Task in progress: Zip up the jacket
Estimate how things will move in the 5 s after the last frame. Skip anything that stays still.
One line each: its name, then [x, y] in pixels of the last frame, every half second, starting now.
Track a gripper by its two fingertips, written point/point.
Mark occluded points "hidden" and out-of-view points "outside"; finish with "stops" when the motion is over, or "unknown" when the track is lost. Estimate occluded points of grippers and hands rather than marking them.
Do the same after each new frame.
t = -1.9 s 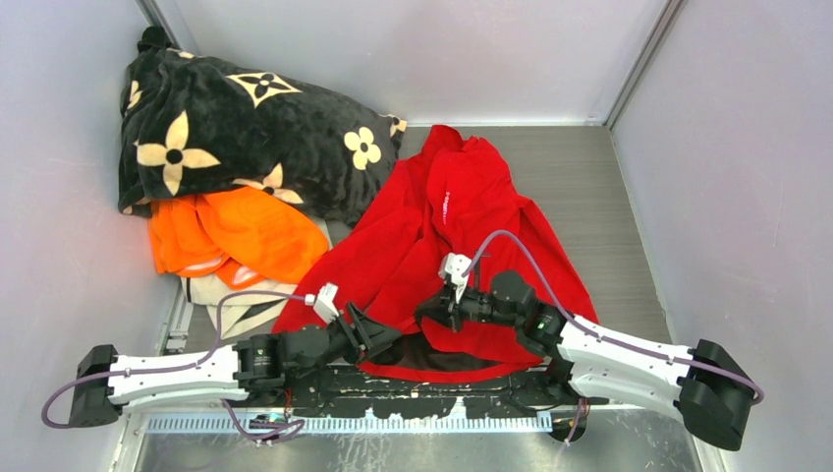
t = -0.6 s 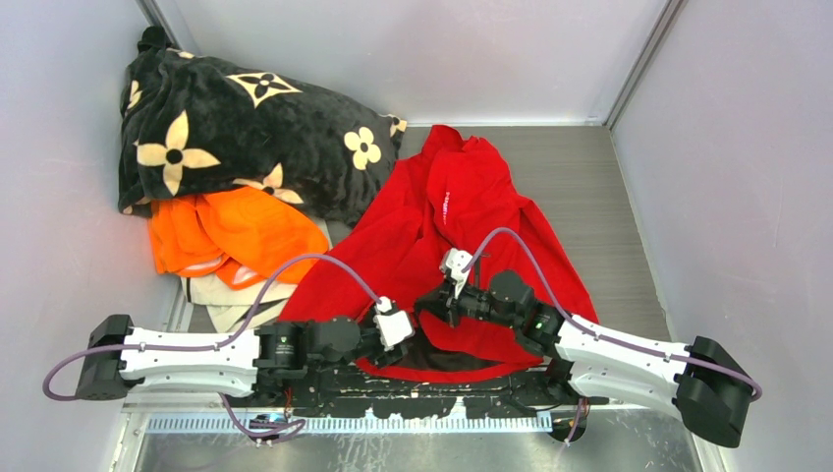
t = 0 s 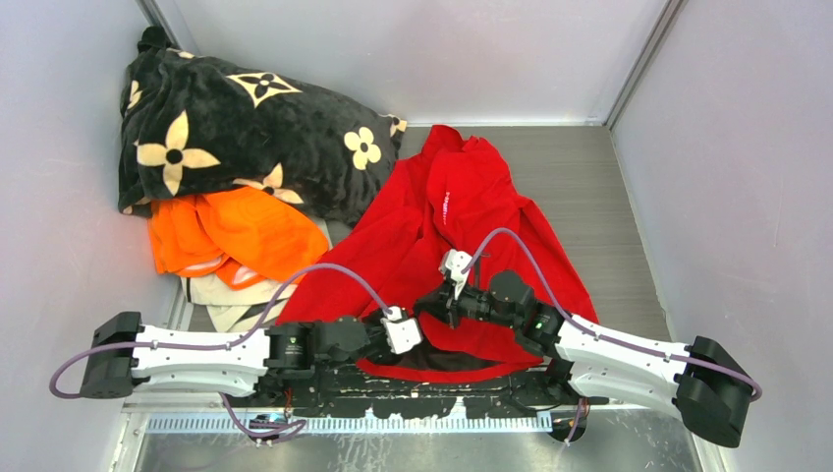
robot's left gripper: [408, 311]/[412, 325] [409, 310]/[410, 313] [412, 309]/[412, 309] [414, 331]/[414, 331] [420, 349]/[420, 349] [416, 351]/[416, 351] [407, 344]/[407, 344] [398, 331]/[398, 331] [390, 326]/[399, 348] [395, 263]/[422, 284] [431, 268]/[452, 282]
robot's right gripper: [415, 301]/[415, 301] [415, 302]/[415, 302] [427, 285]/[427, 285] [442, 271]/[442, 271] [443, 230]/[443, 230] [445, 218]/[445, 218] [449, 215]/[449, 215] [466, 220]/[466, 220] [474, 227]/[474, 227] [472, 241]/[472, 241] [471, 247]/[471, 247]

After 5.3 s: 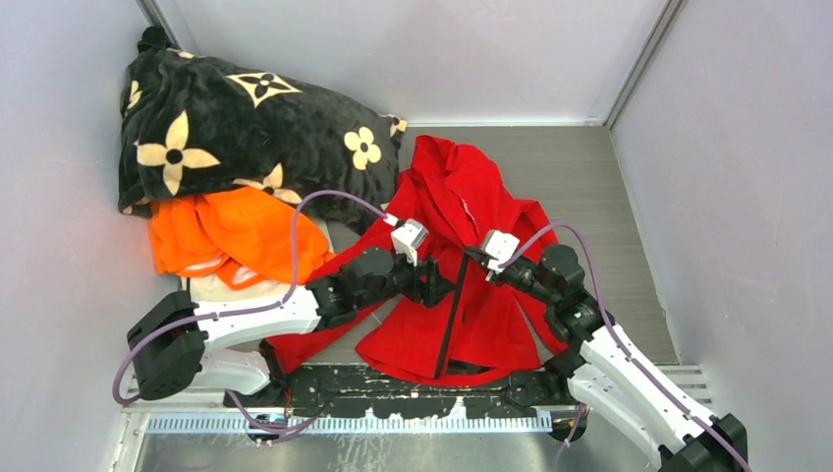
robot's left gripper: [432, 268]/[454, 282] [431, 267]/[453, 280] [440, 267]/[455, 275] [452, 267]/[463, 273] [459, 269]/[459, 269] [441, 254]/[461, 265] [458, 259]/[460, 259] [457, 269]/[457, 269] [435, 270]/[435, 270] [413, 252]/[413, 252] [407, 277]/[407, 277]
robot's right gripper: [464, 249]/[464, 249] [459, 246]/[459, 246] [458, 247]/[458, 247] [453, 244]/[453, 244] [453, 238]/[453, 238] [452, 235]/[452, 235] [452, 236]/[452, 236] [454, 205]/[454, 205] [471, 141]/[471, 141] [503, 103]/[503, 103] [521, 98]/[521, 98]

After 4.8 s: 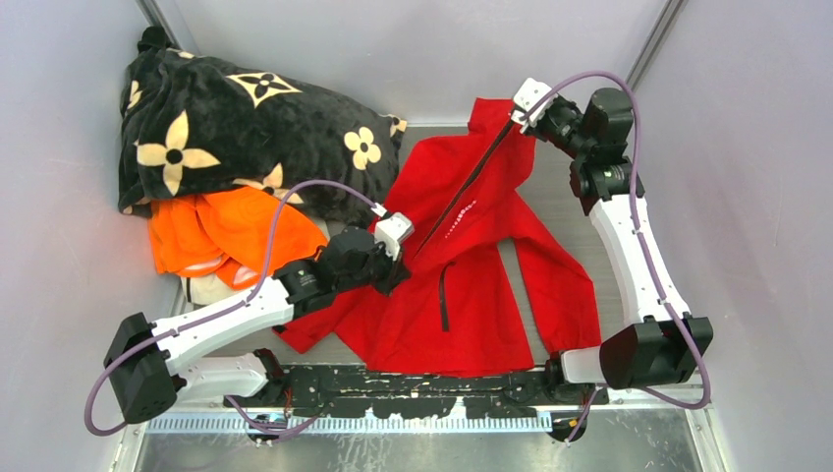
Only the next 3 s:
robot's left gripper: [409, 274]/[409, 274] [406, 273]/[406, 273] [408, 208]/[408, 208] [373, 186]/[407, 194] [312, 186]/[349, 196] [296, 170]/[336, 180] [292, 178]/[329, 191]
robot's right gripper: [522, 95]/[522, 95] [526, 108]/[526, 108] [536, 114]/[536, 114] [519, 143]/[552, 116] [541, 160]/[584, 153] [579, 152]/[625, 160] [587, 152]/[634, 162]

